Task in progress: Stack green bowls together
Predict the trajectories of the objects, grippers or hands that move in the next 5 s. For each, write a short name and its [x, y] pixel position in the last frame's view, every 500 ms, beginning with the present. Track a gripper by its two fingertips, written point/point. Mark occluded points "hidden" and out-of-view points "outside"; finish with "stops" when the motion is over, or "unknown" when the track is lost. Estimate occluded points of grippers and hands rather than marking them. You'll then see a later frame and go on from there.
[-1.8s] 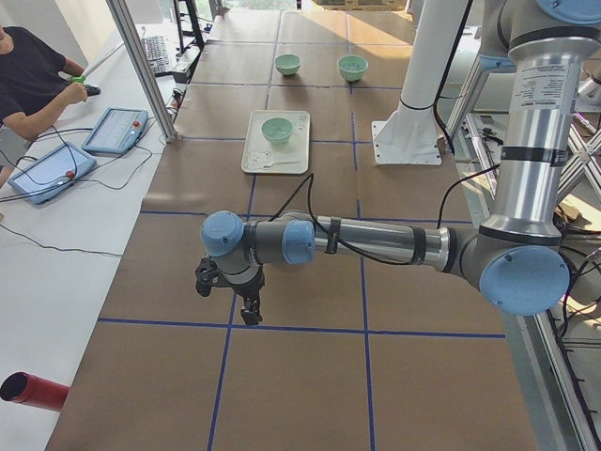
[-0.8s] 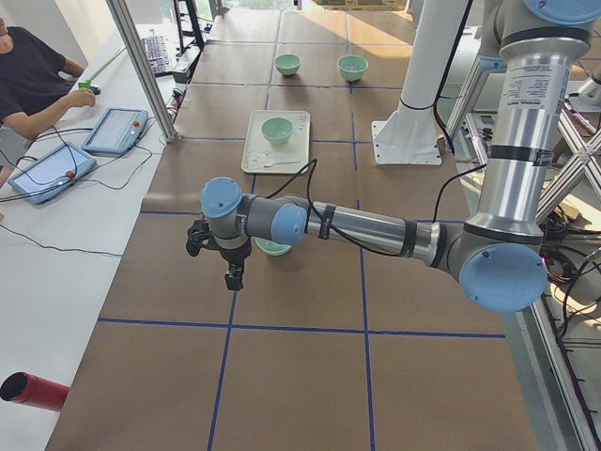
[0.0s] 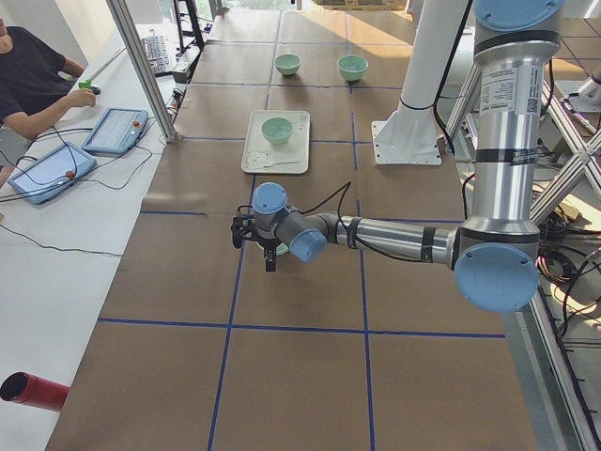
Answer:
green bowl: [274, 242] [276, 243] [277, 243] [275, 238] [265, 219] [255, 200] [253, 178] [253, 155] [258, 140] [265, 129] [272, 121]
green bowl: [287, 64] [287, 64] [287, 64] [287, 64] [287, 64] [287, 64] [287, 64] [287, 64] [284, 60] [280, 55] [276, 50]
robot's left gripper: [270, 268]/[270, 242] [279, 265]/[278, 243] [280, 256]/[279, 252] [281, 255]/[281, 254] [273, 230]/[272, 229] [264, 213]/[263, 212] [256, 196]/[255, 195] [262, 168]/[262, 167] [274, 145]/[274, 145] [278, 132]/[278, 131] [282, 131]/[282, 130]
robot's right gripper: [294, 7]/[293, 0] [293, 7]/[293, 1] [293, 7]/[293, 1] [290, 8]/[291, 2] [284, 31]/[285, 25] [286, 51]/[287, 45] [289, 60]/[290, 53] [290, 62]/[290, 59] [289, 61]/[289, 61] [281, 52]/[281, 52] [278, 49]/[278, 49]

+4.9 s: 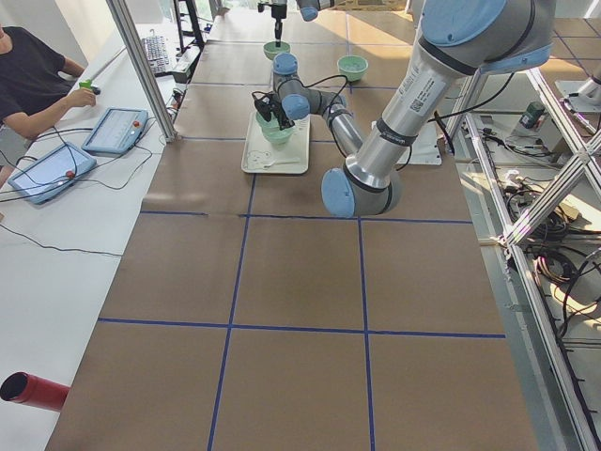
green bowl: [276, 51] [275, 49] [274, 47] [272, 48] [266, 57] [263, 62] hidden hidden hidden [277, 122] [277, 122]
robot's left gripper: [282, 130]/[281, 130] [285, 131]/[285, 130] [285, 130]/[284, 129] [283, 134]/[279, 127] [278, 138]/[268, 121] [269, 143]/[262, 126] [258, 158]/[255, 139] [242, 179]/[243, 160] [234, 196]/[237, 176] [233, 201]/[236, 181] [230, 206]/[234, 186]
robot's right gripper: [279, 49]/[279, 49] [277, 47]/[278, 47] [277, 46]/[277, 46] [275, 45]/[275, 45] [269, 47]/[269, 47] [270, 71]/[270, 71] [278, 97]/[278, 96] [281, 106]/[281, 106] [279, 109]/[279, 109] [277, 111]/[279, 106] [272, 96]/[276, 88]

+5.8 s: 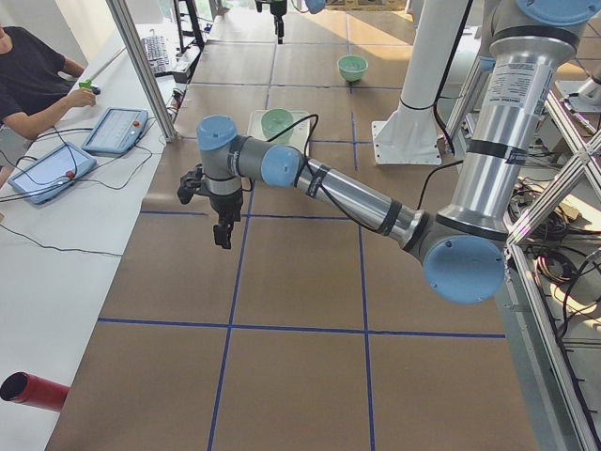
robot's left gripper: [227, 248]/[237, 223] [245, 301]/[255, 271] [255, 313]/[263, 281] [260, 322]/[267, 290] [263, 324]/[269, 291] [262, 324]/[268, 291] [258, 324]/[265, 291] stops
robot's right gripper: [281, 46]/[278, 37] [288, 22]/[285, 15] [294, 14]/[292, 8] [295, 12]/[293, 6] stops

